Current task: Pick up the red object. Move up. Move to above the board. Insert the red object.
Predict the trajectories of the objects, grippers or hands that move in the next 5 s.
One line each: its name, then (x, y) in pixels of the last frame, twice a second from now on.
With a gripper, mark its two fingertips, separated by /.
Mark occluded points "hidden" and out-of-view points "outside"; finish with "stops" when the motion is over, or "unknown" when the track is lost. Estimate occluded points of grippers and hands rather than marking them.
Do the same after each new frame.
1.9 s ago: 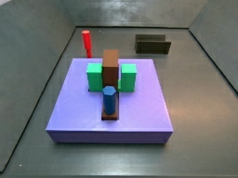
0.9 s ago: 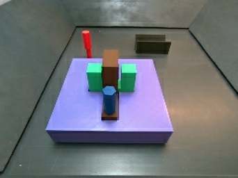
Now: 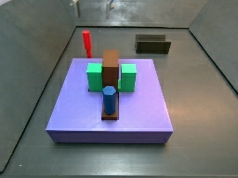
red cylindrical peg: (87, 45) (87, 45) (87, 45) (87, 45) (88, 44) (88, 44) (88, 44) (90, 42) (91, 31) (91, 22) hidden
gripper: (108, 17)/(80, 16) (101, 25)/(74, 24) (101, 37)/(75, 35) (101, 42)/(76, 40) (100, 44)/(76, 42) (94, 43)/(82, 42) (92, 42)/(81, 42) (95, 40)/(84, 40) (97, 31)/(86, 31) outside outside

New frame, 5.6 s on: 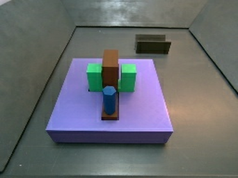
red cylindrical peg: hidden hidden hidden (118, 21) (117, 37) (116, 43) (114, 46) (112, 46) (112, 48) (114, 54) (114, 57)
gripper: outside outside outside (127, 19)/(109, 18) (125, 35)/(109, 34) (123, 41)/(108, 39) (121, 43)/(106, 41) (119, 43)/(103, 42) (118, 44)/(103, 42) (122, 51)/(107, 50) (122, 53)/(107, 52)

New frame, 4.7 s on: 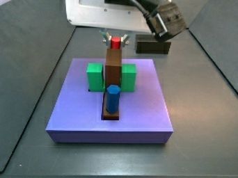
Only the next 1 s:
red cylindrical peg: (115, 56) (114, 57) (113, 63)
gripper: (122, 54)/(108, 52) (121, 54)/(106, 53) (120, 60)/(106, 59)

